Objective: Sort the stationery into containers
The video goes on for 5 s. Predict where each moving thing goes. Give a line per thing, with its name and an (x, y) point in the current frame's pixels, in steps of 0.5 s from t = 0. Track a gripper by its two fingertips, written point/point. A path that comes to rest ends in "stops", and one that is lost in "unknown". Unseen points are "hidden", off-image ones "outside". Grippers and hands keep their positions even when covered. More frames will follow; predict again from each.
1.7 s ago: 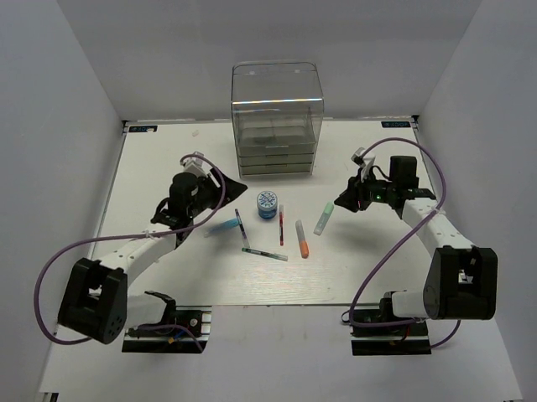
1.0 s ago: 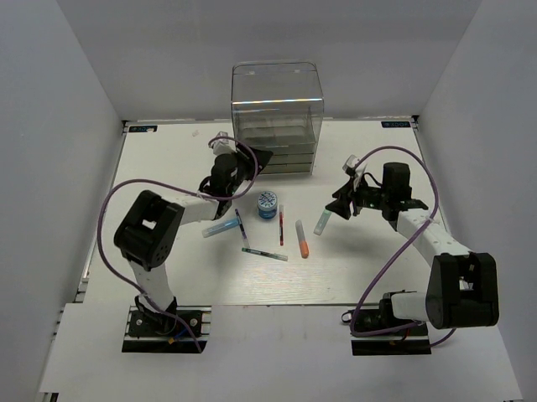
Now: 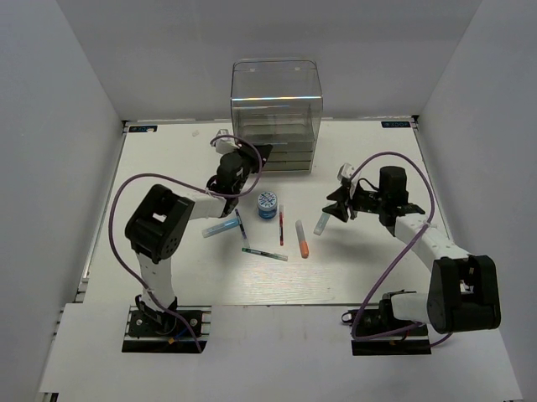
robot's left gripper: (270, 146)/(270, 146) (265, 143)/(272, 136) (268, 151)/(276, 143) (271, 147)/(276, 142) (270, 143)/(270, 143) (265, 146)/(270, 140) (268, 140)/(272, 135) (270, 138)/(273, 134) stops
robot's right gripper: (322, 209)/(326, 198) (312, 211)/(315, 199) (312, 211)/(316, 198) (312, 210)/(316, 197) (313, 211)/(317, 198) (313, 211)/(317, 198) (313, 214)/(317, 201) stops

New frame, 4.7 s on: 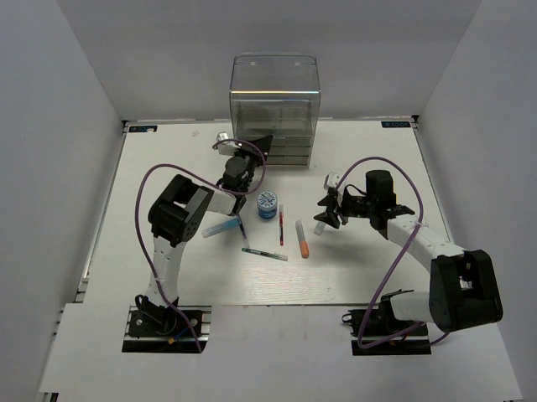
round blue jar: (267, 204) (267, 204) (267, 204) (267, 204) (267, 204) (267, 204) (267, 203) (274, 179) (284, 153) (288, 131) (290, 120)
robot's left gripper: (270, 137)/(271, 136) (272, 134)/(273, 133) (274, 130)/(275, 129) (274, 128)/(276, 126) (272, 121)/(274, 119) (273, 121)/(275, 119) (273, 121)/(275, 119) (273, 119)/(275, 118) (273, 112)/(275, 111) (273, 108)/(275, 106) (273, 106)/(275, 104)
robot's right gripper: (313, 216)/(317, 204) (313, 216)/(317, 204) (313, 219)/(318, 201) (299, 218)/(299, 192) (275, 221)/(273, 197) (269, 211)/(269, 187) (266, 211)/(267, 193) (269, 200)/(273, 181) (280, 161)/(291, 143) (283, 138)/(297, 121) (284, 123)/(299, 108)

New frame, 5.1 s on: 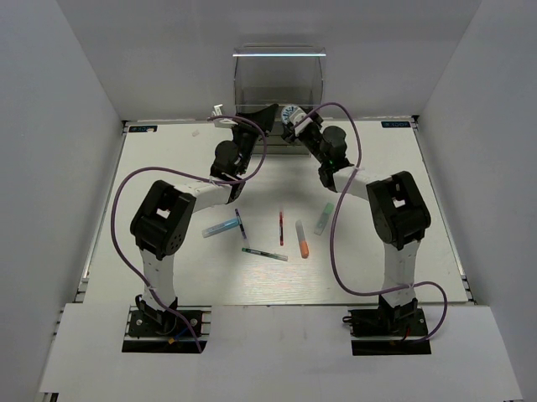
round blue jar: (290, 117) (289, 113) (291, 111) (293, 106) stops
robot's left gripper: (273, 106)/(275, 104) (273, 105)/(275, 104) (273, 105)/(275, 104) (273, 105)/(275, 104) (267, 128)/(269, 126) (273, 148)/(278, 141) (275, 147)/(280, 139) (273, 139)/(276, 134) (273, 136)/(273, 135) (269, 147)/(269, 146) (266, 156)/(269, 152)
robot's right gripper: (285, 122)/(300, 107) (284, 117)/(300, 103) (285, 120)/(300, 106) (284, 124)/(301, 106) (292, 163)/(293, 162) (314, 179)/(316, 176) (320, 178)/(322, 175) (321, 179)/(323, 176) (320, 179)/(323, 176) (319, 181)/(322, 176) (313, 197)/(319, 182)

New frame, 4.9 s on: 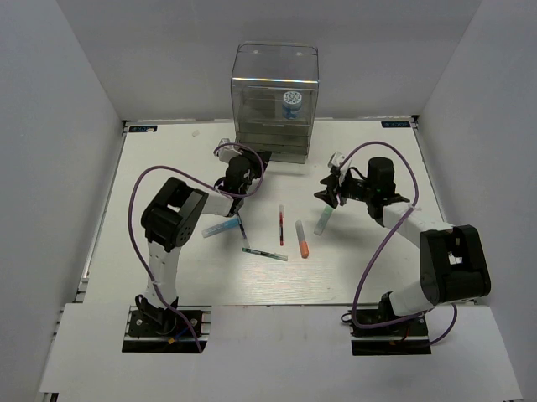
green highlighter: (324, 219) (324, 219) (324, 219) (319, 216) (318, 215) (318, 215) (318, 215) (315, 209) (297, 185) (286, 160) (280, 148)
robot's left gripper: (268, 154)/(269, 153) (259, 156)/(271, 146) (223, 203)/(243, 190) (211, 228)/(229, 209) (211, 234)/(229, 215) (213, 236)/(231, 218) (212, 238)/(230, 219) (211, 238)/(229, 219) (215, 237)/(230, 218) (214, 240)/(226, 219) (213, 239)/(223, 219)
robot's right gripper: (314, 194)/(320, 182) (317, 206)/(315, 188) (335, 228)/(327, 215) (328, 222)/(319, 209) (316, 210)/(315, 196) (311, 211)/(327, 200) (309, 209)/(322, 203) (310, 210)/(313, 209) (289, 184)/(291, 179) (272, 145)/(272, 139) (274, 151)/(277, 127)

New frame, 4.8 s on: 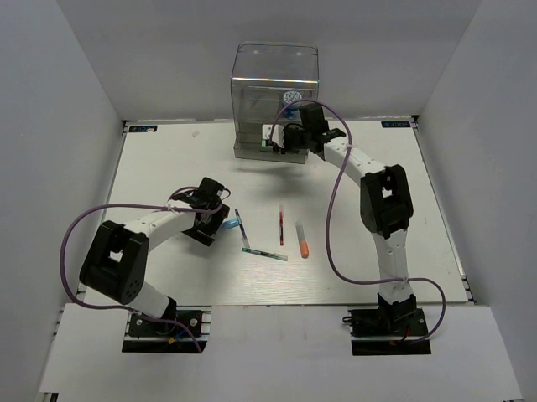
green highlighter: (279, 145) (280, 152) stops
blue highlighter: (221, 228) (221, 225) (230, 206) (245, 174) (259, 144) (263, 144) stops
orange highlighter: (302, 239) (302, 239) (302, 239) (302, 239) (302, 239) (302, 239) (302, 239) (307, 236) (299, 192) (286, 152) (286, 148)
robot's left gripper: (213, 239)/(224, 218) (216, 234)/(223, 221) (223, 226)/(226, 220) (237, 177)/(240, 171) (258, 148)/(260, 142) (261, 142)/(266, 126) (253, 151)/(262, 133) (212, 181)/(228, 165) (201, 210)/(218, 193) (198, 218)/(215, 201) (199, 220)/(216, 203)
robot's right gripper: (273, 148)/(273, 141) (284, 157)/(295, 133) (295, 188)/(307, 166) (304, 213)/(309, 203) (309, 228)/(315, 216) (306, 235)/(314, 220) (298, 233)/(309, 220) (297, 231)/(300, 228) (291, 195)/(292, 192) (274, 141)/(275, 138) (272, 134)/(276, 125)

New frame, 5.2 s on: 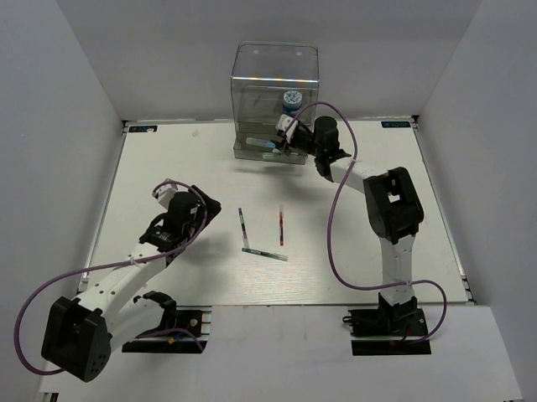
green highlighter: (280, 157) (280, 157) (281, 152) (283, 141) stops
blue highlighter: (263, 144) (263, 144) (264, 140) (266, 131) stops
orange highlighter: (289, 150) (289, 150) (289, 145) (291, 132) stops
robot's left gripper: (200, 220)/(218, 204) (203, 216)/(220, 200) (209, 211)/(225, 195) (222, 203)/(236, 188) (242, 177)/(251, 167) (263, 160)/(268, 152) (269, 153)/(273, 145) (270, 148)/(271, 144) (270, 145)/(271, 144) (267, 157)/(268, 156) (265, 169)/(271, 158)
robot's right gripper: (271, 139)/(279, 124) (271, 144)/(271, 144) (278, 162)/(278, 162) (284, 145)/(284, 145) (288, 145)/(288, 145) (298, 176)/(303, 163) (310, 193)/(315, 183) (313, 193)/(318, 183) (312, 194)/(317, 184) (311, 196)/(316, 185) (306, 209)/(309, 190)

